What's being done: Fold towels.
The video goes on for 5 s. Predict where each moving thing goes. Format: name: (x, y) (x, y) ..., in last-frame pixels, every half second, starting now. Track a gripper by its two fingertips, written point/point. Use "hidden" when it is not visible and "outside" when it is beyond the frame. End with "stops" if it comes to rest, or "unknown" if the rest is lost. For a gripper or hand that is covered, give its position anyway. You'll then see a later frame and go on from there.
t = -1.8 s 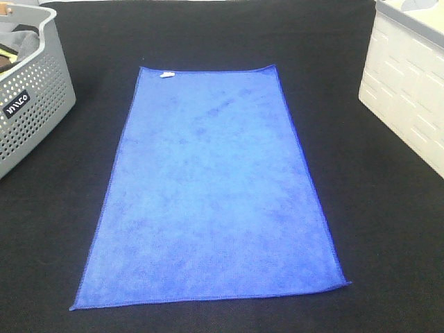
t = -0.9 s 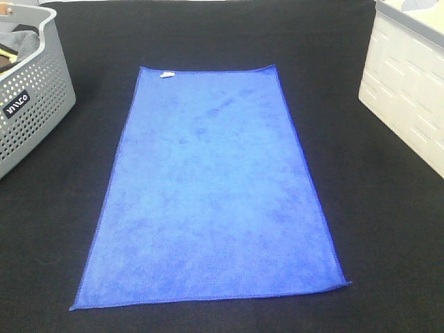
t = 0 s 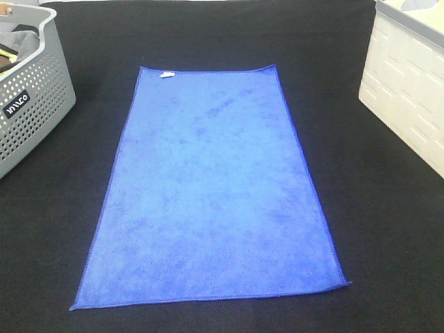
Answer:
left gripper: outside outside outside outside outside outside outside (60, 229)/(23, 251) (85, 250)/(46, 271) (93, 256)/(58, 277) (121, 256)/(93, 274)
right gripper: outside outside outside outside outside outside outside (363, 233)/(413, 251) (330, 237)/(373, 255) (319, 246)/(357, 264) (292, 243)/(326, 259)

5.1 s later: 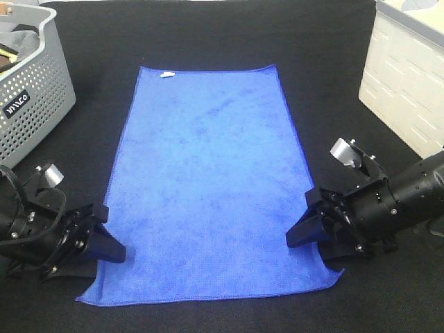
blue towel: (210, 195) (210, 195) (210, 193) (211, 187) (211, 181) (210, 161) (210, 139) (210, 127) (210, 131) (210, 135) (210, 135)
left gripper: (125, 256)/(98, 273) (108, 266)/(95, 275) (97, 264)/(93, 268) (95, 244)/(92, 248) (93, 225)/(90, 229) (109, 153)/(106, 156) (122, 90)/(119, 94) (138, 70)/(133, 74) (148, 71)/(132, 77) (158, 75)/(130, 83) (142, 115)/(111, 126)
right gripper: (288, 242)/(321, 259) (310, 248)/(325, 256) (324, 243)/(328, 247) (326, 223)/(331, 227) (329, 204)/(333, 208) (309, 136)/(312, 140) (296, 86)/(299, 90) (285, 80)/(292, 83) (283, 86)/(302, 90) (281, 93)/(312, 98) (287, 119)/(320, 125)

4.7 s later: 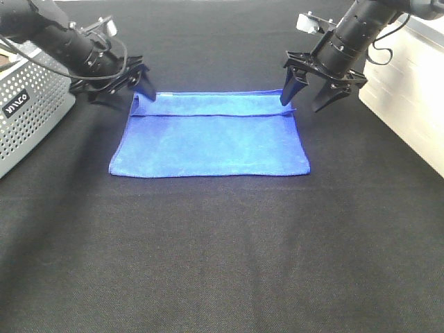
blue towel: (210, 135) (210, 135) (210, 135) (210, 135) (211, 144) (207, 166) (207, 155) (206, 146) stops
left gripper: (154, 98)/(124, 109) (132, 129)/(100, 142) (123, 152)/(89, 166) (140, 155)/(115, 166) (128, 176)/(123, 177) (112, 197)/(107, 199) (115, 159)/(111, 162) (119, 129)/(112, 132) (127, 127)/(108, 134) (136, 125)/(103, 136) (138, 141)/(106, 152)
right gripper: (283, 103)/(314, 110) (291, 132)/(324, 139) (292, 154)/(326, 161) (282, 159)/(306, 165) (296, 174)/(302, 174) (307, 190)/(311, 189) (302, 161)/(307, 161) (297, 137)/(305, 139) (289, 135)/(310, 142) (280, 134)/(316, 144) (280, 133)/(321, 142)

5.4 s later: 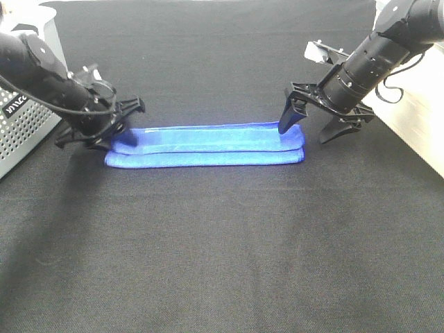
blue towel: (206, 146) (188, 143) (180, 137) (199, 137) (222, 139) (229, 142) stops
left gripper: (136, 144)/(117, 150) (111, 127)/(105, 131) (123, 90)/(117, 95) (184, 94)/(172, 99) (252, 104)/(233, 110) (262, 82)/(227, 108) (222, 57)/(187, 82) (195, 41)/(160, 65) (195, 41)/(160, 65) (195, 43)/(160, 67) (194, 52)/(158, 75)
right gripper: (280, 133)/(321, 142) (280, 134)/(321, 144) (278, 136)/(320, 149) (278, 138)/(320, 152) (278, 140)/(319, 155) (259, 129)/(299, 148) (220, 102)/(255, 128) (198, 92)/(229, 122) (210, 117)/(241, 141) (236, 122)/(267, 143) (255, 121)/(285, 139)

